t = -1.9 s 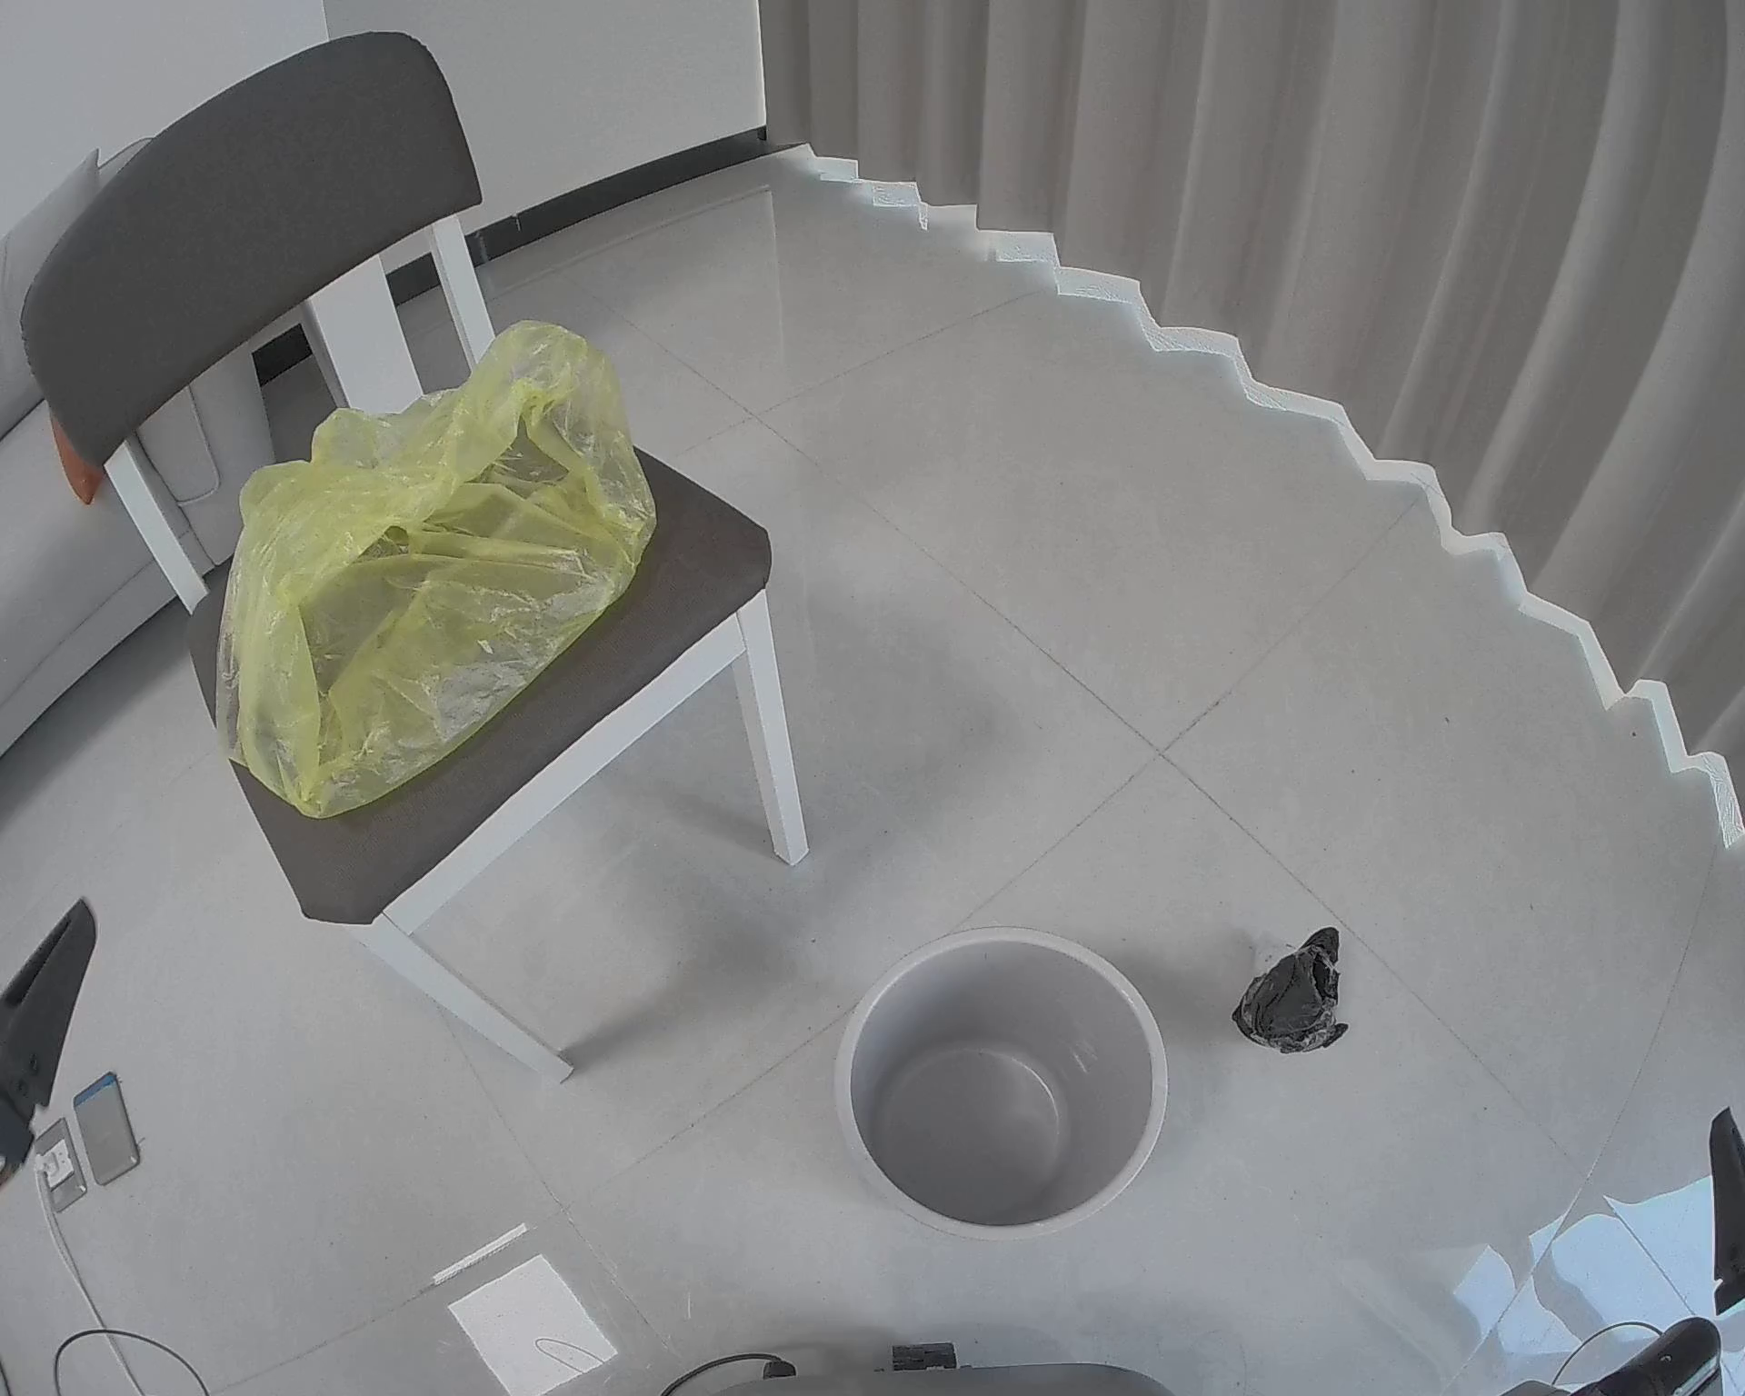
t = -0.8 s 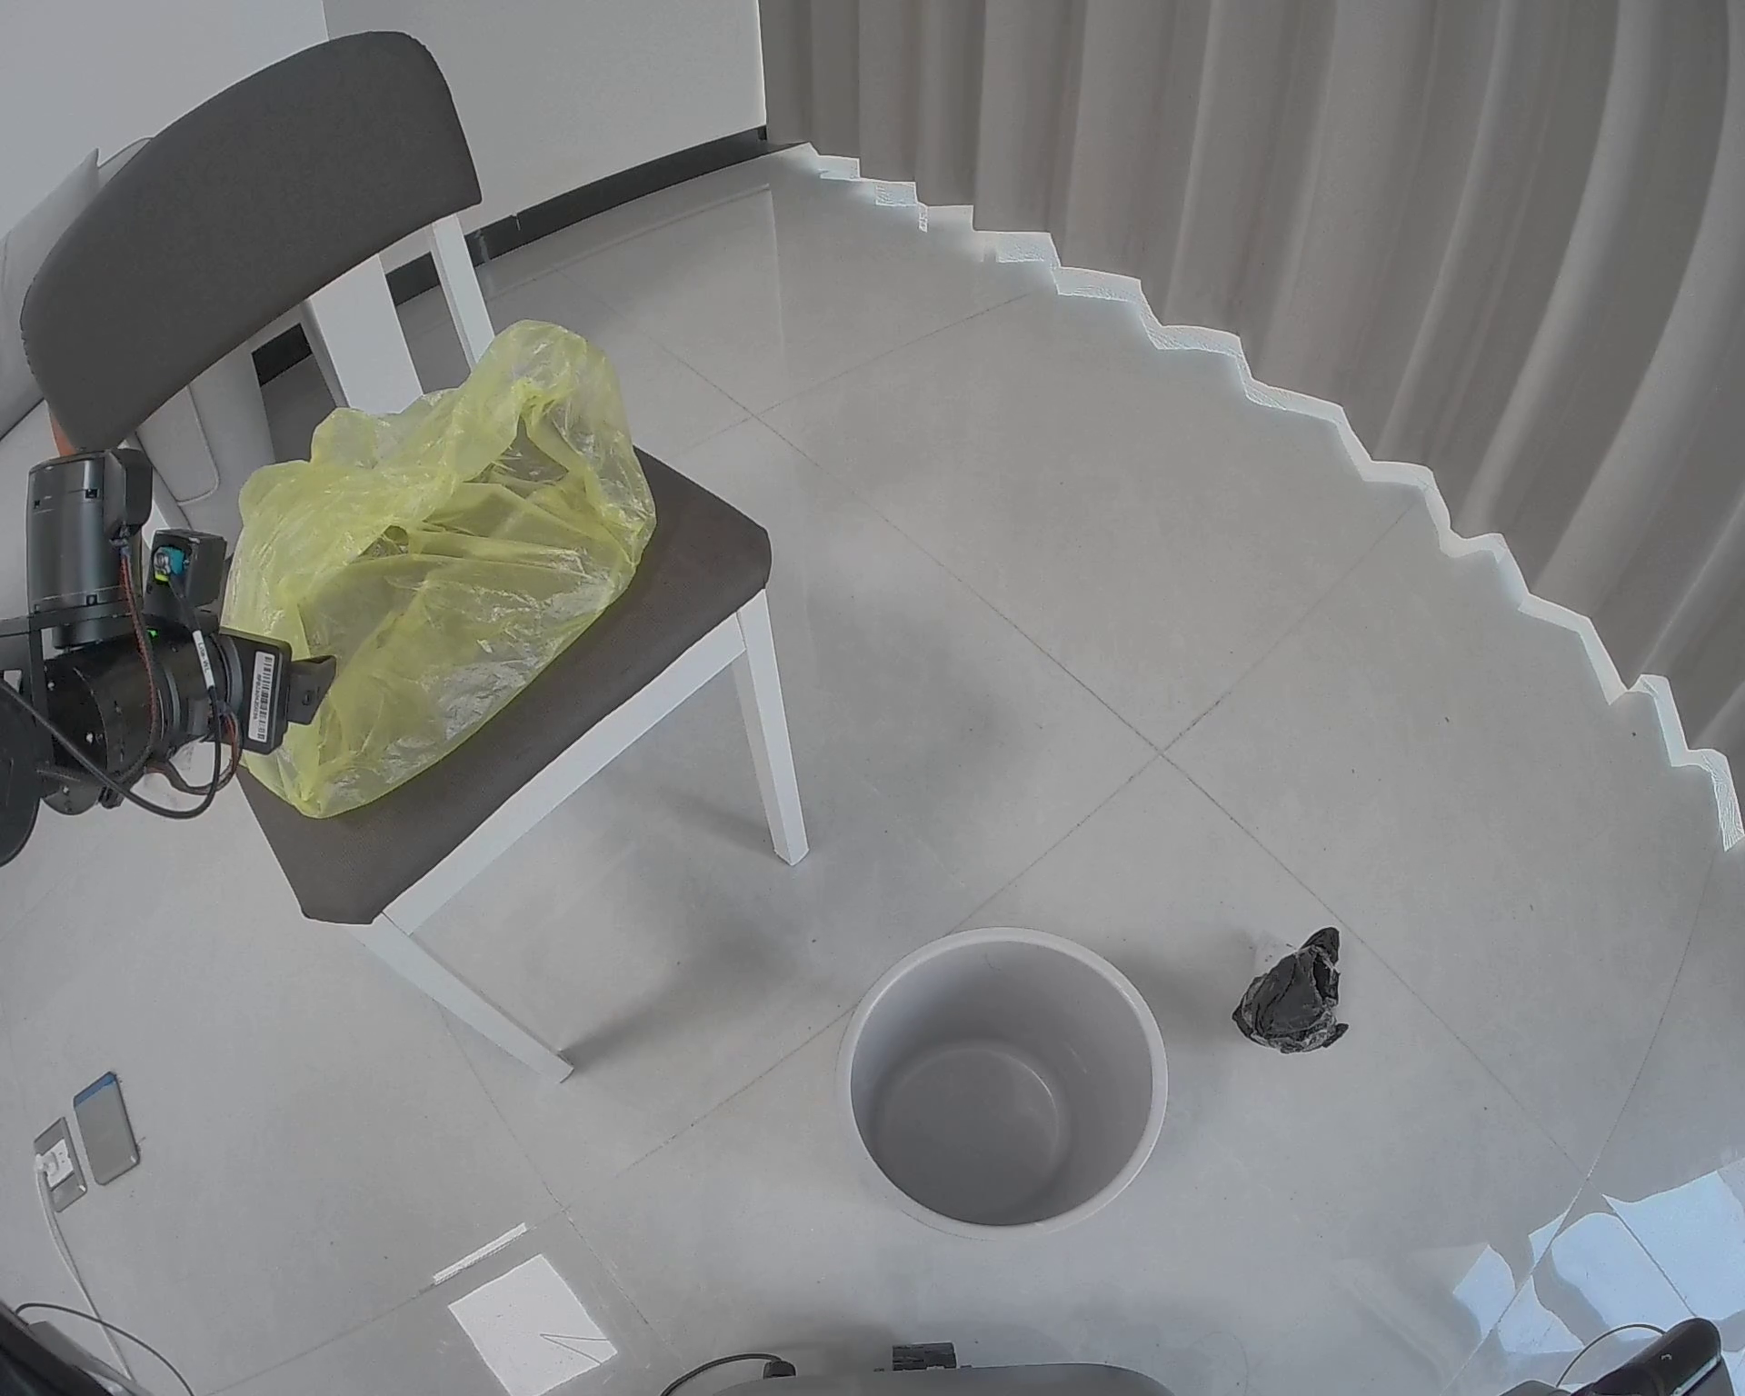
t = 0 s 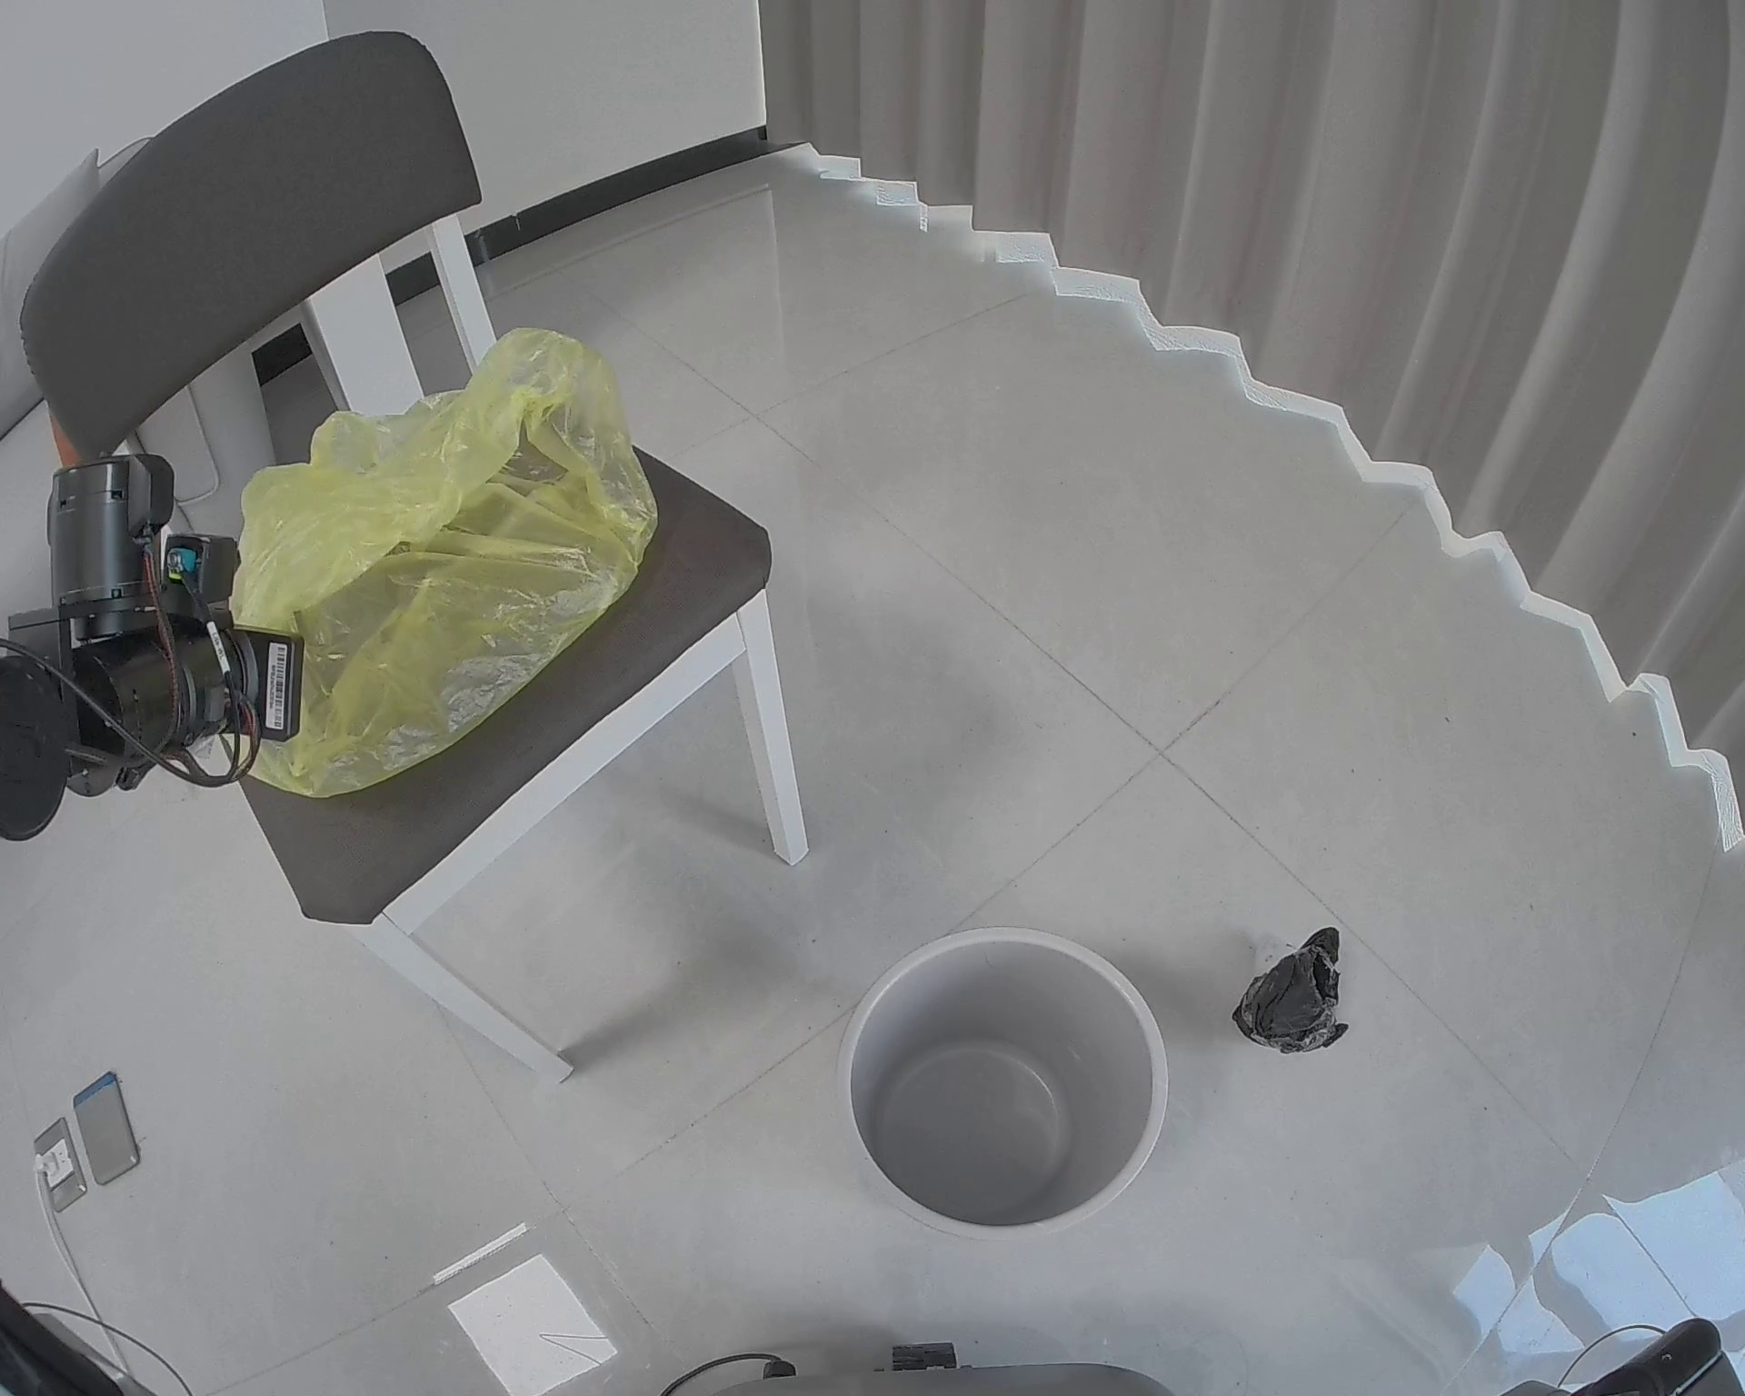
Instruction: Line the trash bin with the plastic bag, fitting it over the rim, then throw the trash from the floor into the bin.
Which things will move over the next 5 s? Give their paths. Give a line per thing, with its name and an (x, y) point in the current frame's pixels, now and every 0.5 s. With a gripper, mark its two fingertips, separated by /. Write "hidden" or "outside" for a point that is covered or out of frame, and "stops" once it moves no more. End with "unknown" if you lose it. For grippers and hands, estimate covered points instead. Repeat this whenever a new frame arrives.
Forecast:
yellow plastic bag: (436, 562) (474, 477) (597, 534) (699, 529) (802, 523) (894, 518) (946, 518) stops
robot's left gripper: (277, 657)/(283, 658) (337, 466)/(344, 470) (389, 449)/(395, 461) (460, 341)/(464, 355) (603, 247)/(607, 263) (694, 175)/(699, 191) (745, 142)/(751, 159) (735, 127)/(741, 143) (700, 107)/(706, 121) stops
robot's right gripper: outside outside (1662, 475)/(1720, 466) (1543, 440)/(1617, 445) (1324, 475)/(1417, 495) (1249, 615)/(1342, 616) (1207, 644)/(1304, 633) (1260, 673)/(1265, 672) (1280, 700)/(1322, 683) (1208, 743)/(1300, 691) (1254, 746)/(1258, 743)

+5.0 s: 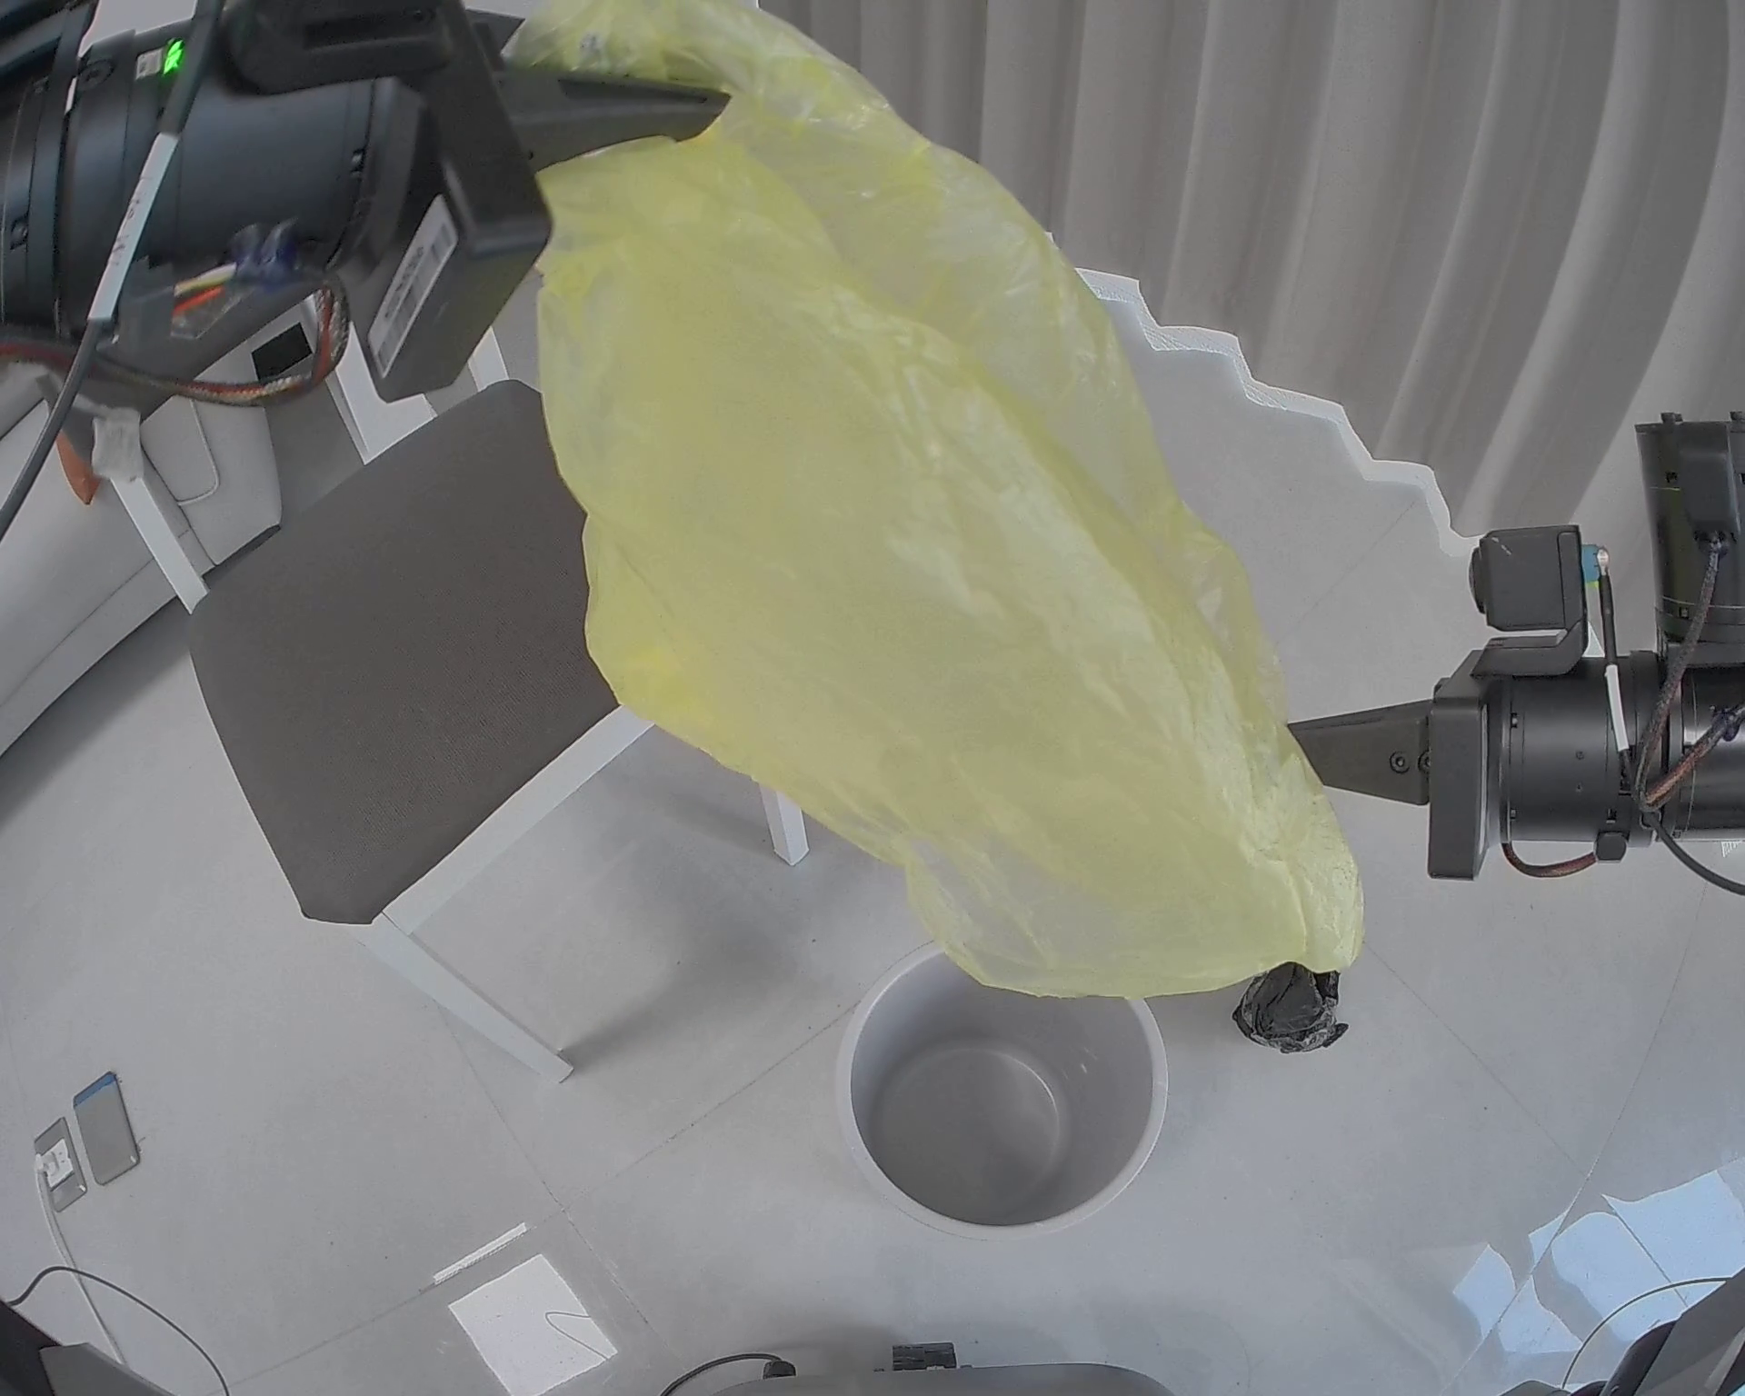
yellow plastic bag: (935, 523) (964, 706) (992, 889) (1025, 994) (1060, 1045) (1055, 1069) (1023, 1073) (998, 1081) (997, 1094) stops
robot's left gripper: (709, 106)/(716, 119) (731, 280)/(744, 283) (677, 757)/(687, 762) (812, 943)/(822, 947) (880, 1007)/(888, 1011) (843, 1084)/(850, 1087) (816, 1074)/(823, 1076) (795, 1031)/(802, 1033) (803, 1078)/(810, 1080) (815, 1140)/(821, 1142) (730, 1113)/(857, 1151)
robot's right gripper: (1254, 746)/(1258, 743) (1290, 745)/(1295, 743) (1323, 793)/(1328, 792) (1305, 899)/(1311, 897) (1246, 957)/(1252, 955) (1227, 1001)/(1233, 999) (1188, 1017)/(1193, 1016) (1176, 1001)/(1199, 995) (1173, 1042)/(1269, 1005) (1164, 1012)/(1263, 964) (1105, 1070)/(1203, 991)

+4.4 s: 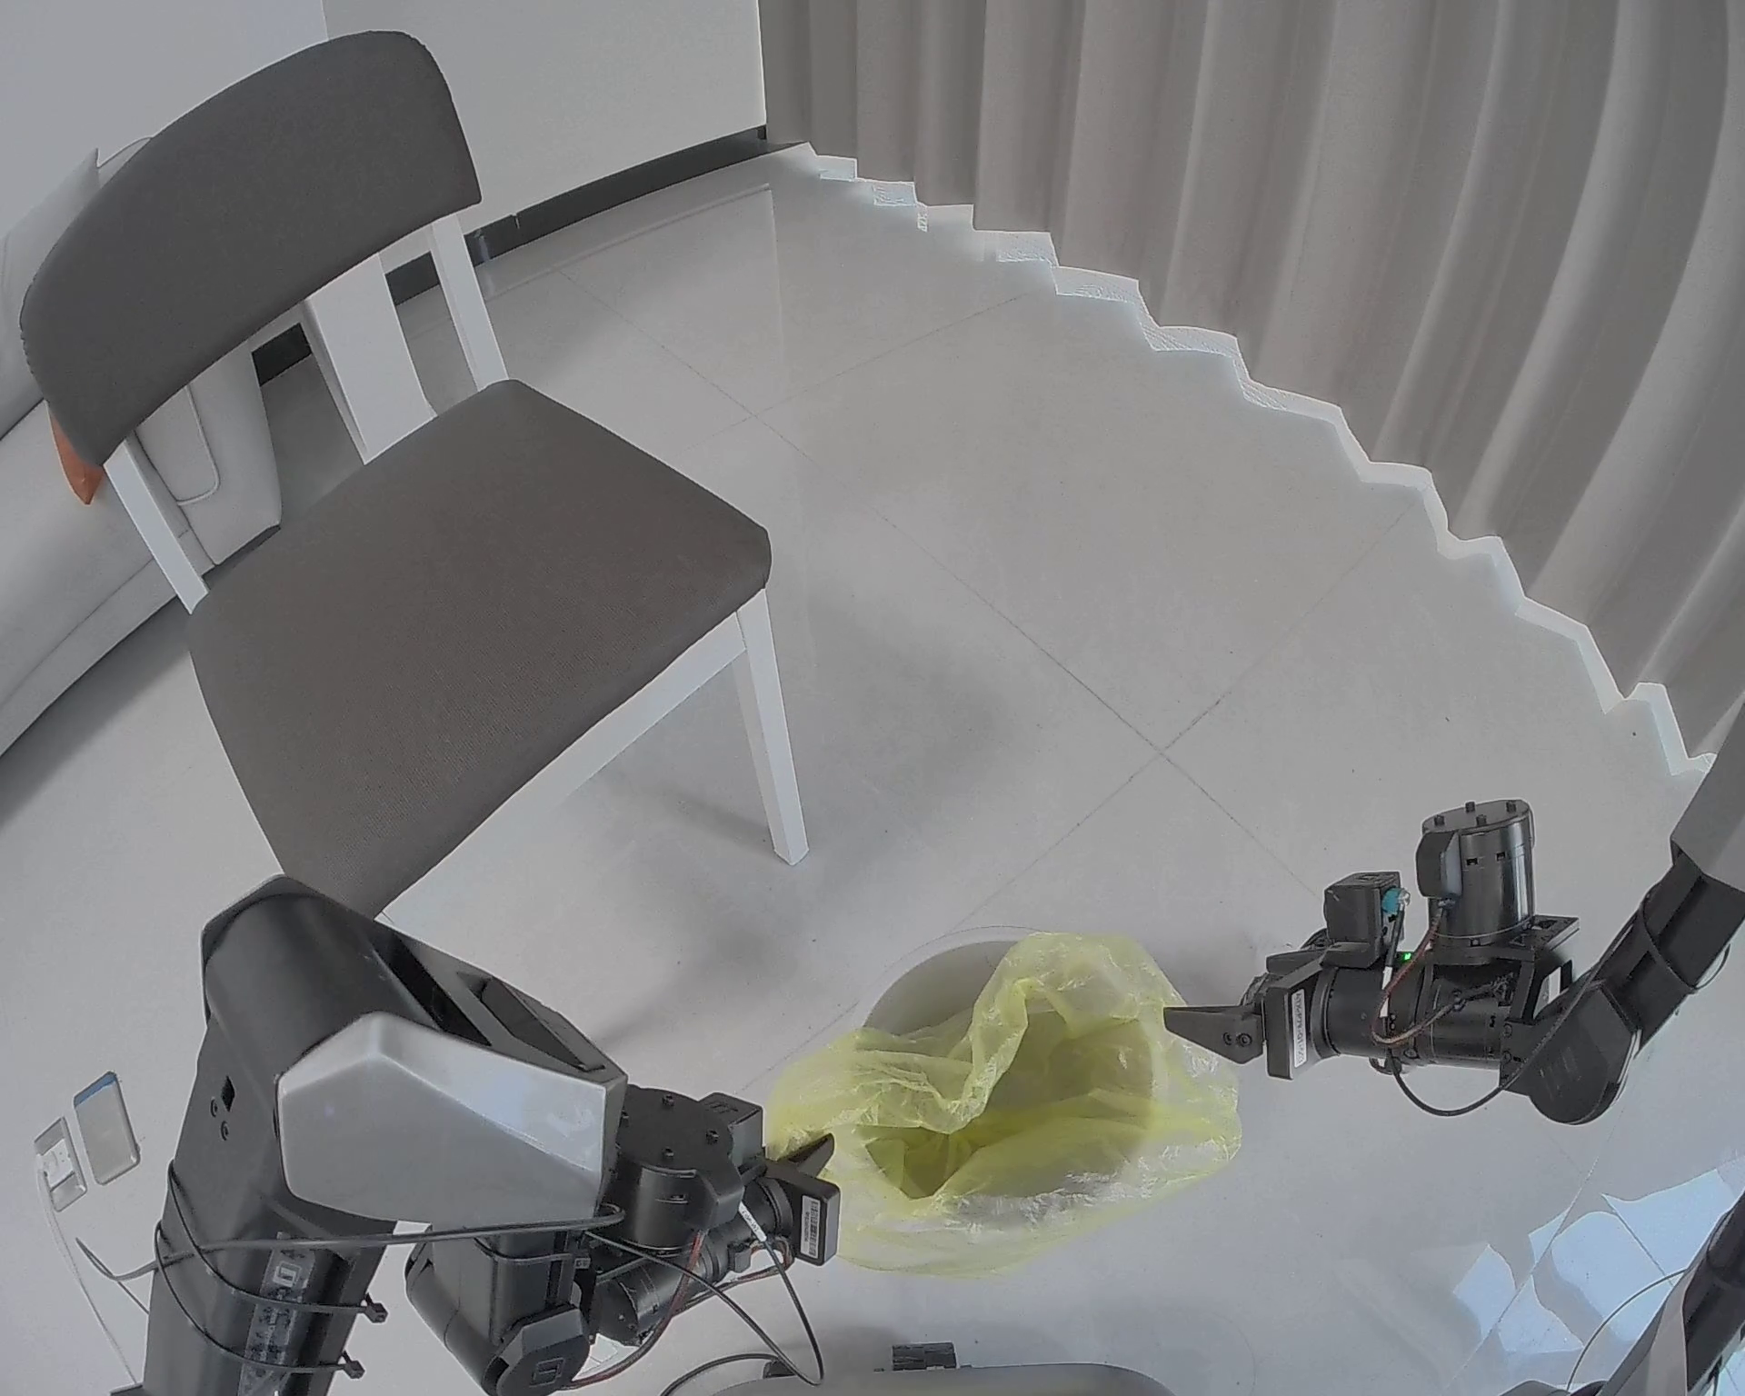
yellow plastic bag: (1006, 1110) (1000, 1106) (994, 1102) (990, 1099) (990, 1099) (991, 1096) (996, 1079) (998, 1066) stops
robot's left gripper: (823, 1144)/(829, 1146) (745, 1106)/(862, 1141) (667, 1087)/(795, 1119) (632, 1024)/(765, 1052) (623, 1019)/(758, 1048) (623, 1024)/(758, 1053) (589, 1041)/(726, 1068) (586, 1045)/(724, 1072) (589, 1044)/(727, 1070) (619, 1010)/(756, 1030) (721, 941)/(854, 973)
robot's right gripper: (1169, 1011)/(1268, 965) (1118, 1050)/(1218, 980) (1064, 1110)/(1151, 993) (1027, 1071)/(1086, 937) (1018, 1018)/(1070, 898) (1021, 955)/(1026, 944) (1019, 868)/(1022, 862) (1025, 825)/(1028, 819) (1036, 880)/(1039, 875) (1042, 920)/(1083, 851) (1112, 919)/(1191, 817)

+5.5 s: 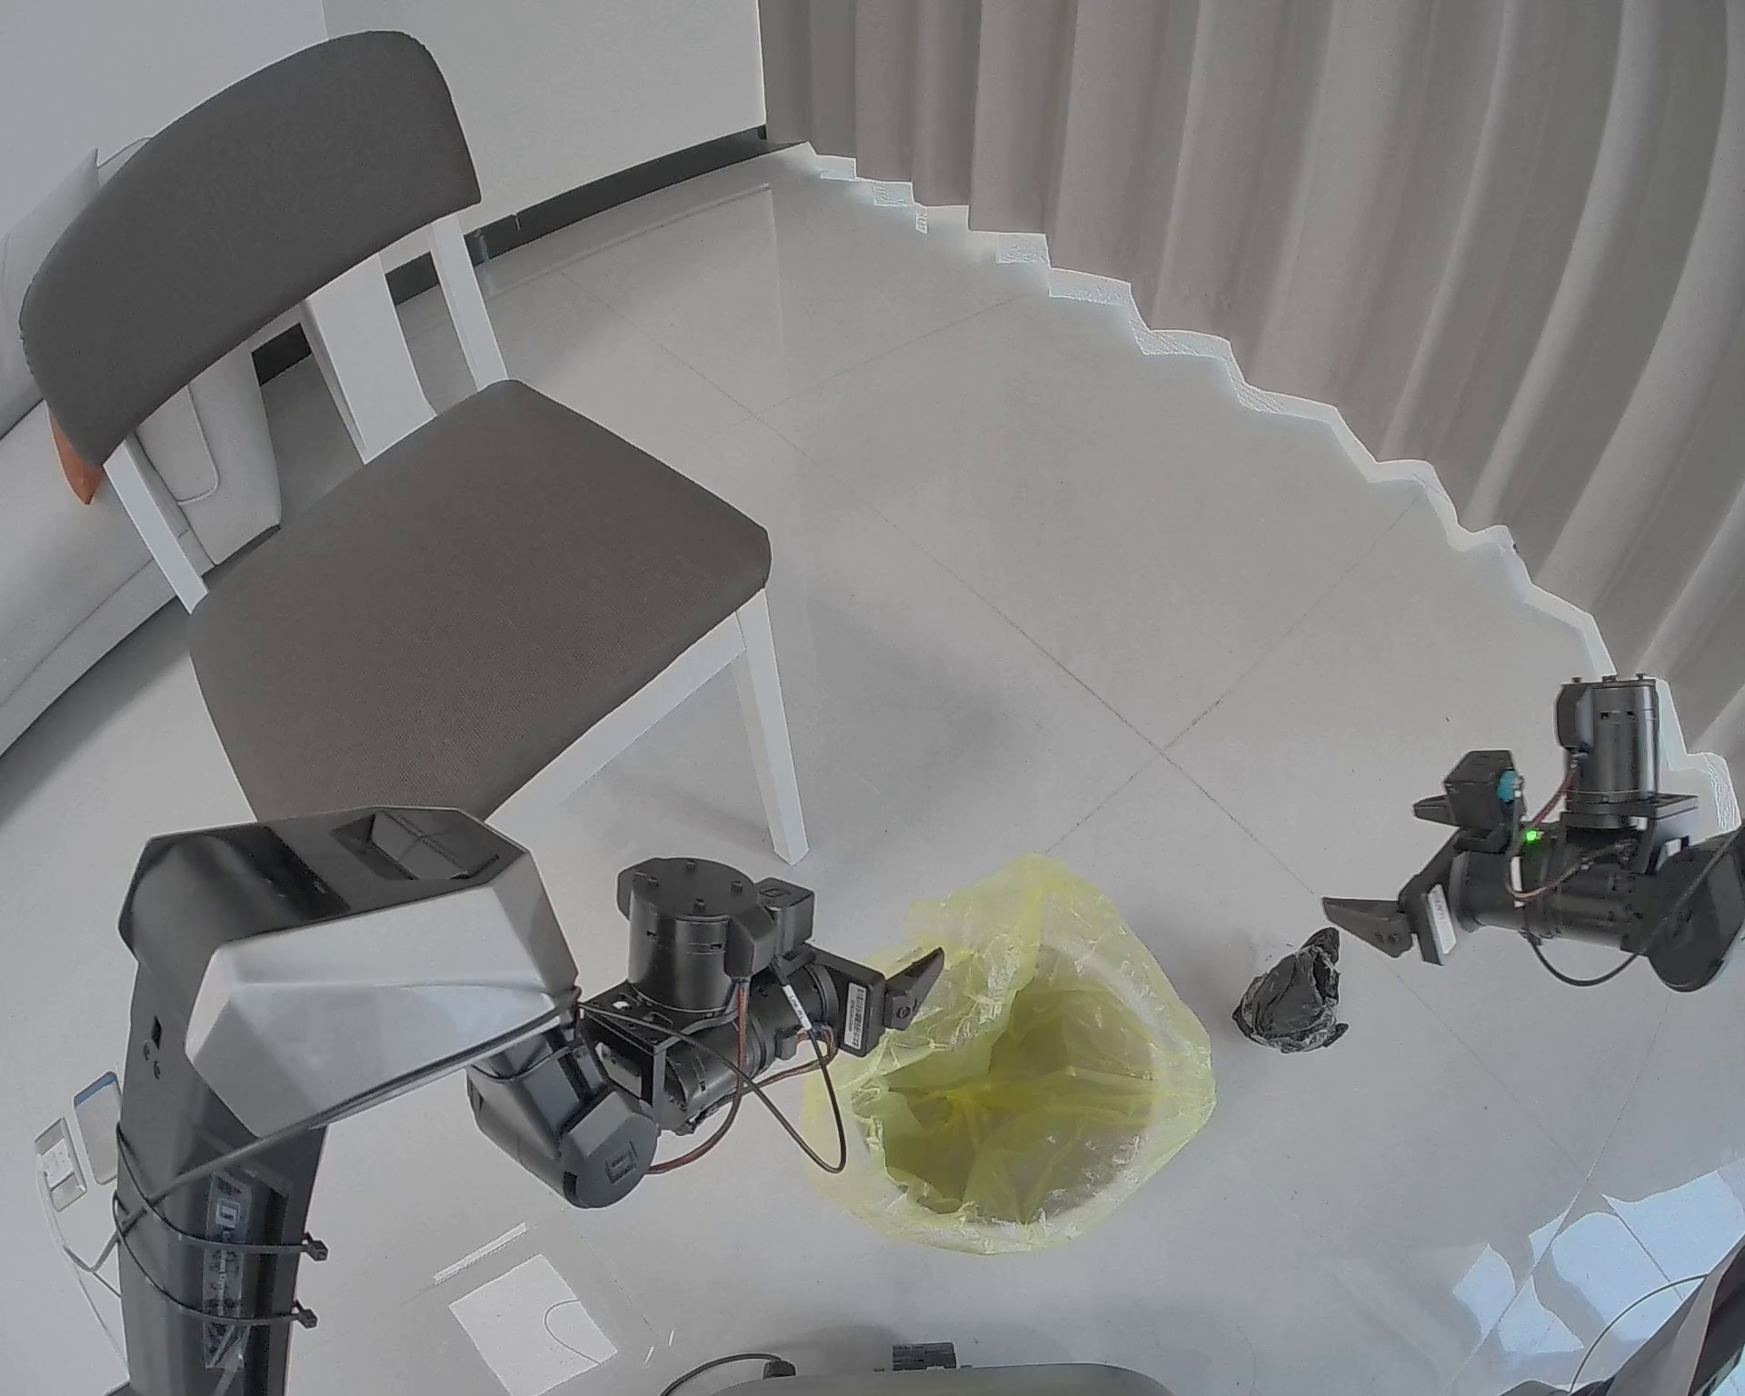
robot's left gripper: (815, 917)/(937, 964) (781, 912)/(893, 955) (752, 940)/(858, 976) (712, 904)/(822, 926) (640, 872)/(754, 891) (540, 836)/(662, 850) (519, 837)/(640, 848) (537, 871)/(657, 885) (583, 913)/(703, 933) (666, 1034)/(776, 1075) (704, 1060)/(810, 1106)
robot's right gripper: (1332, 899)/(1421, 812) (1381, 897)/(1471, 807) (1371, 926)/(1460, 834) (1331, 942)/(1416, 848) (1181, 964)/(1275, 862) (1093, 964)/(1178, 859) (1124, 954)/(1202, 860) (1120, 989)/(1193, 901) (1139, 988)/(1215, 905) (1251, 928)/(1336, 869) (1236, 1023)/(1320, 954)

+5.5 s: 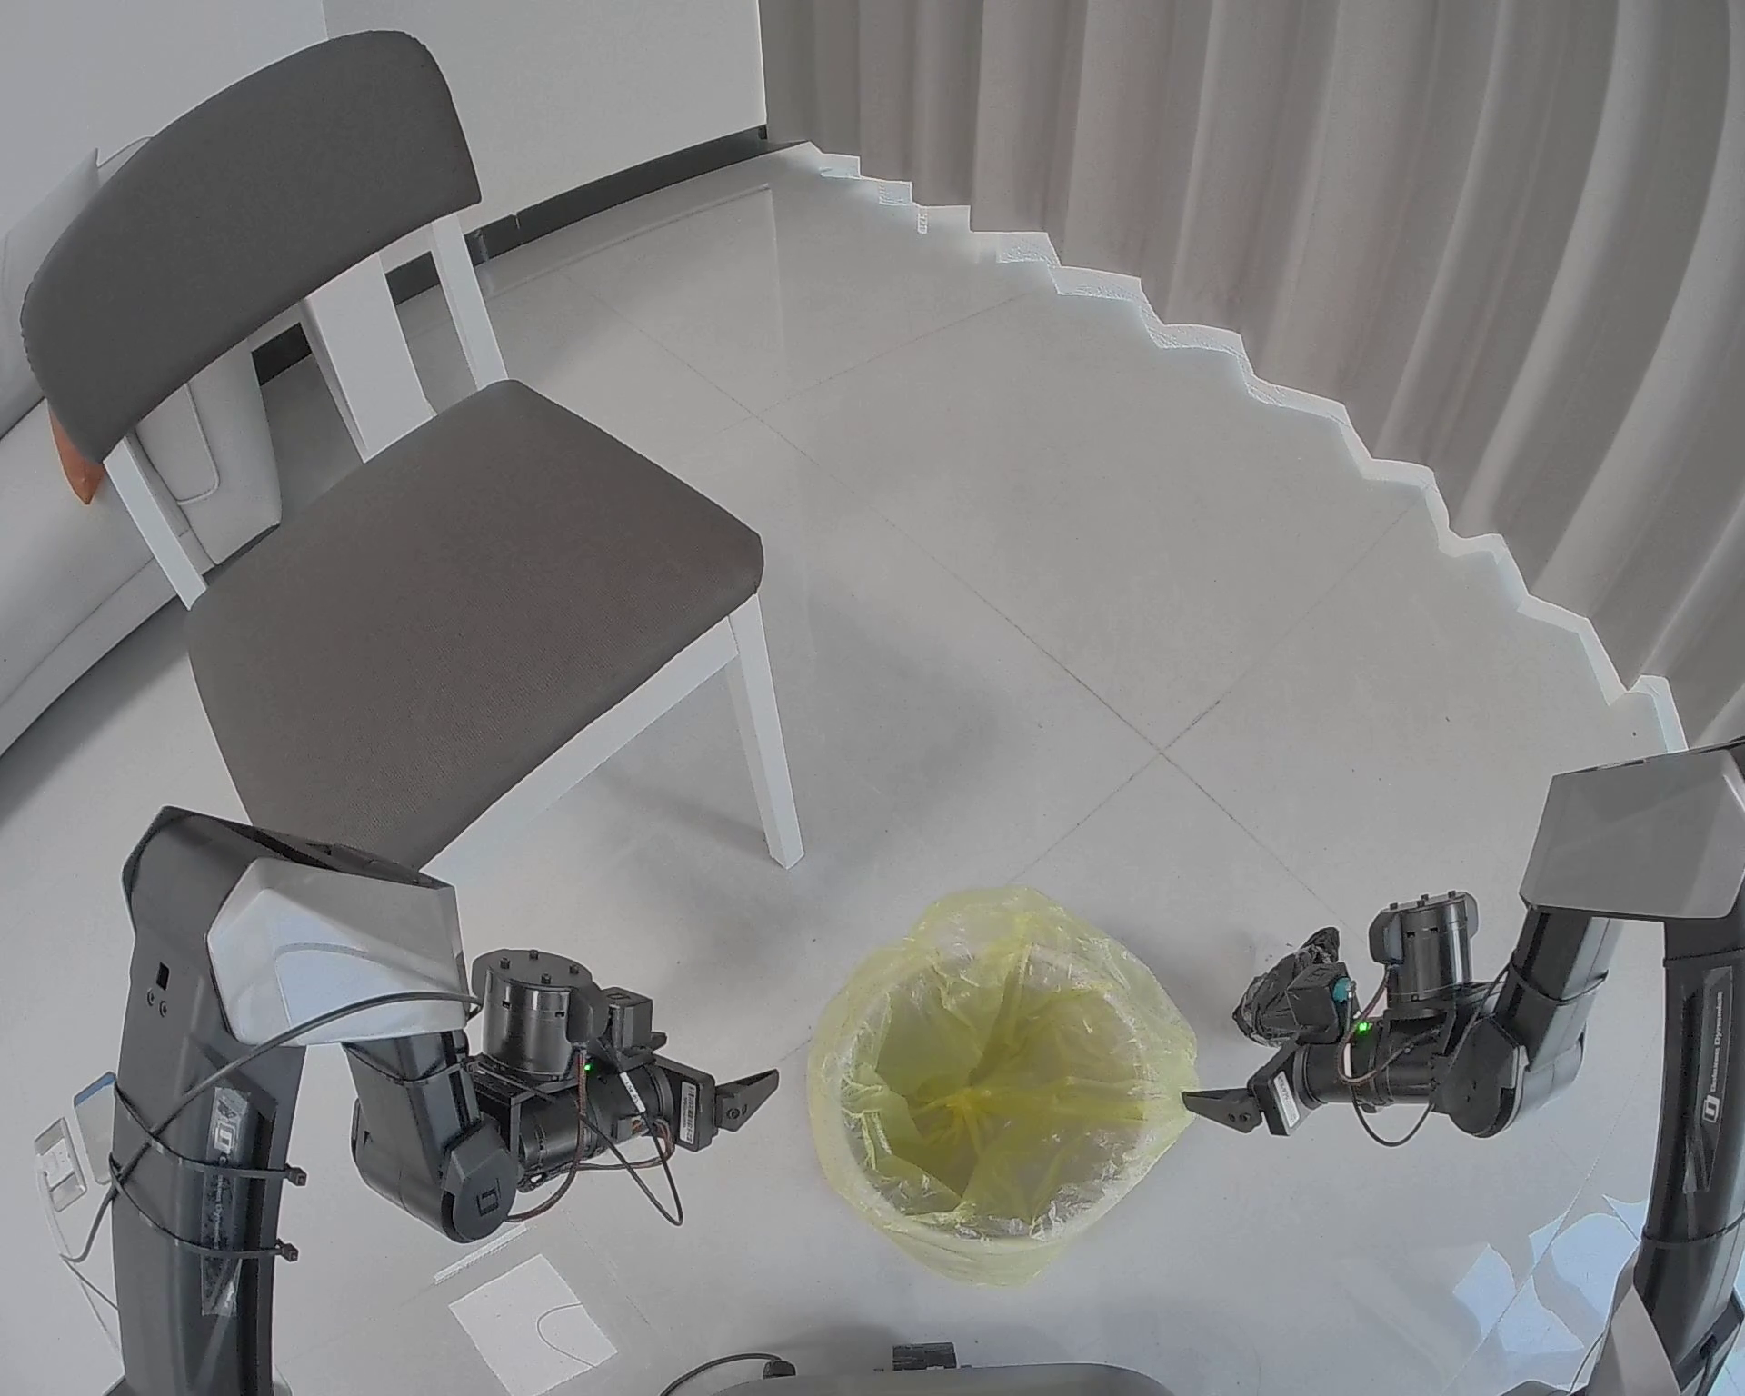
robot's left gripper: (667, 1043)/(773, 1082) (659, 1035)/(765, 1073) (652, 1019)/(759, 1058) (660, 1010)/(769, 1052) (677, 1000)/(787, 1042) (688, 991)/(799, 1034) (693, 995)/(807, 1037) (689, 997)/(803, 1037) (693, 993)/(807, 1033) (698, 986)/(811, 1019) (787, 902)/(896, 930)
robot's right gripper: (1187, 1093)/(1264, 1021) (1150, 1074)/(1222, 1011) (1215, 1020)/(1288, 953) (1213, 965)/(1290, 897) (1188, 1041)/(1259, 975) (1244, 1072)/(1309, 1000) (1207, 998)/(1283, 928) (1144, 1008)/(1216, 945) (1122, 1027)/(1190, 966) (1208, 1003)/(1280, 947) (1278, 1005)/(1354, 946)

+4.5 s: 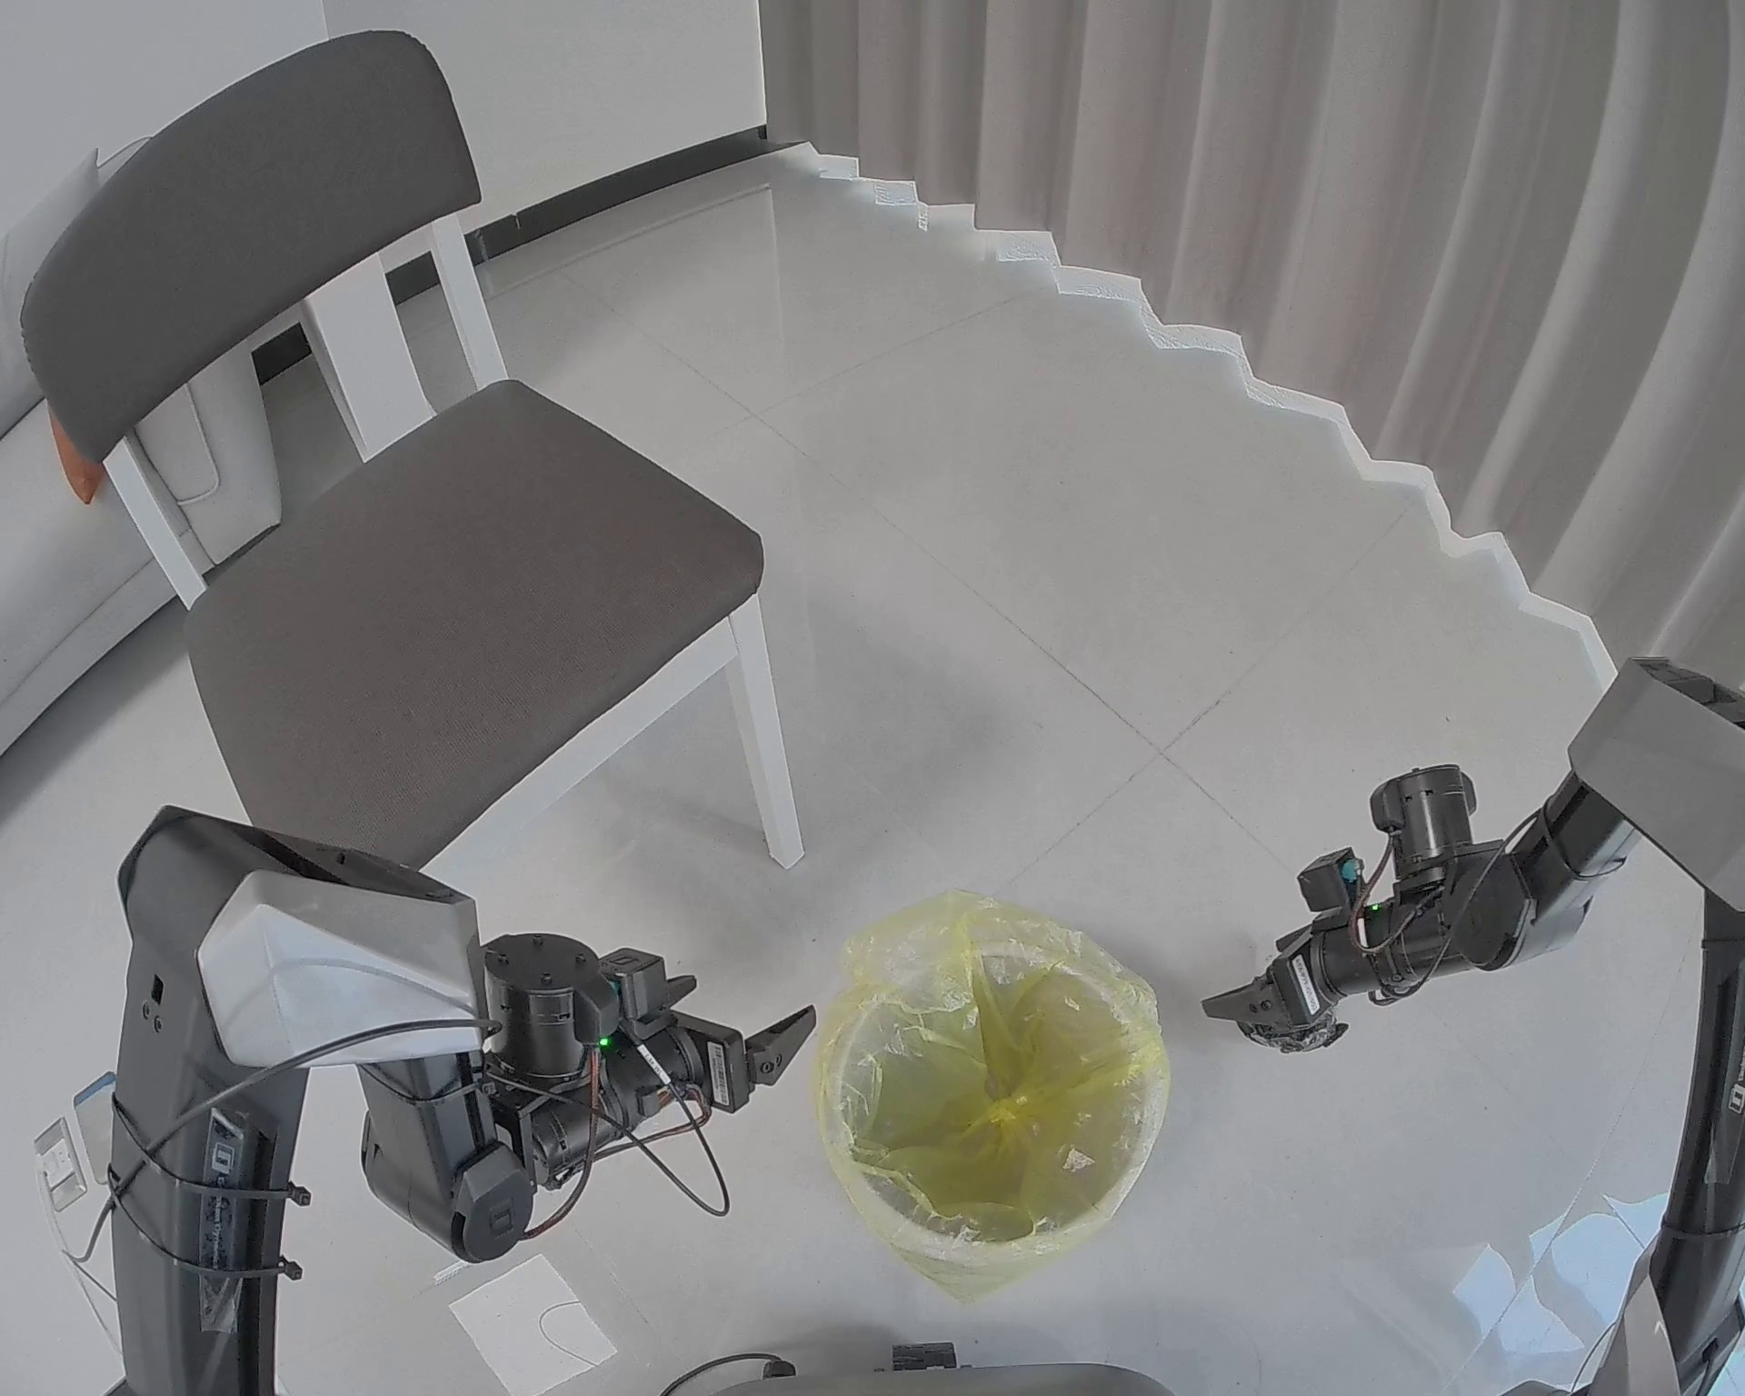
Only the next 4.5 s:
yellow plastic bag: (992, 1093) (992, 1093) (991, 1094) (990, 1096) (990, 1096) (981, 1087) (940, 1054) (902, 1023) (913, 1024) (925, 1025)
crumpled black trash: (1292, 995) (1292, 995) (1292, 995) (1292, 995) (1292, 995) (1286, 990) (1254, 965) (1224, 941) stops
robot's left gripper: (698, 986)/(811, 1019) (787, 902)/(896, 930) (825, 909)/(929, 936) (793, 892)/(895, 914) (778, 866)/(887, 889) (768, 868)/(882, 896) (774, 854)/(888, 880) (763, 836)/(877, 861) (751, 851)/(865, 875) (737, 840)/(852, 862)
robot's right gripper: (1208, 1003)/(1280, 947) (1278, 1005)/(1354, 946) (1365, 996)/(1443, 930) (1377, 985)/(1455, 919) (1330, 948)/(1404, 896) (1300, 938)/(1369, 897) (1285, 939)/(1354, 901) (1228, 934)/(1298, 894) (1220, 929)/(1291, 887) (1219, 917)/(1289, 875)

